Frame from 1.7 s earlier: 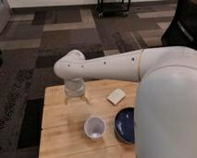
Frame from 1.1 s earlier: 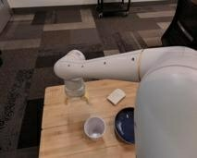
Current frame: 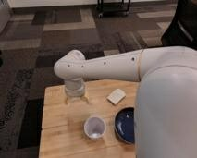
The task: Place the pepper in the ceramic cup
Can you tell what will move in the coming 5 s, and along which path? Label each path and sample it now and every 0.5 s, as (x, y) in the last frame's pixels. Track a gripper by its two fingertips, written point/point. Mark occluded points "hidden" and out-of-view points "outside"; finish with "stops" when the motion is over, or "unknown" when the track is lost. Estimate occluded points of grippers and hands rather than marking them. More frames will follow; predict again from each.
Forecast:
robot's right gripper: (69, 103)/(88, 101) (69, 103)/(88, 101) (69, 103)/(88, 101) (69, 103)/(88, 101) (69, 103)/(88, 101) (69, 103)/(88, 101) (69, 103)/(88, 101) (70, 100)/(89, 97) (79, 95)/(97, 91) (97, 97)/(114, 90) (108, 103)/(119, 89)

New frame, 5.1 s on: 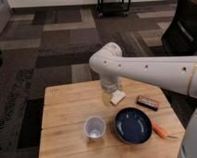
robot's right gripper: (108, 104)/(119, 89) (108, 104)/(119, 89) (108, 103)/(118, 88) (116, 104)/(125, 89) (124, 106)/(131, 91) (124, 106)/(131, 91) (133, 112)/(141, 96) (154, 122)/(162, 107) (158, 122)/(167, 108) (160, 125)/(169, 111) (160, 130)/(169, 116)

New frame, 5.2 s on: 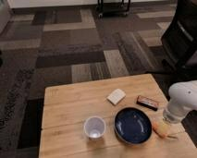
orange carrot-shaped pepper: (161, 130) (161, 130) (161, 131) (157, 128) (149, 121) (140, 113) (133, 108) (123, 108) (105, 112) (91, 119) (88, 129)
robot's right gripper: (160, 132)/(169, 118) (160, 138)/(167, 122) (161, 138)/(166, 124) (165, 129)/(165, 128) (175, 120)/(176, 118) (150, 111)/(150, 109) (141, 108)/(141, 107) (128, 102)/(127, 101) (110, 107)/(109, 106) (99, 112)/(98, 111) (96, 121)/(95, 120)

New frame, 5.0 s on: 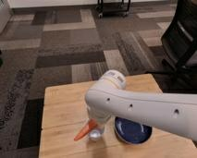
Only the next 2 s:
orange carrot-shaped pepper: (88, 129) (89, 135) (90, 134) (90, 132) (89, 132)
robot's right gripper: (96, 121)/(95, 120) (98, 126)/(96, 125) (97, 125)/(96, 124) (99, 126)/(93, 121) (107, 132)/(86, 115)

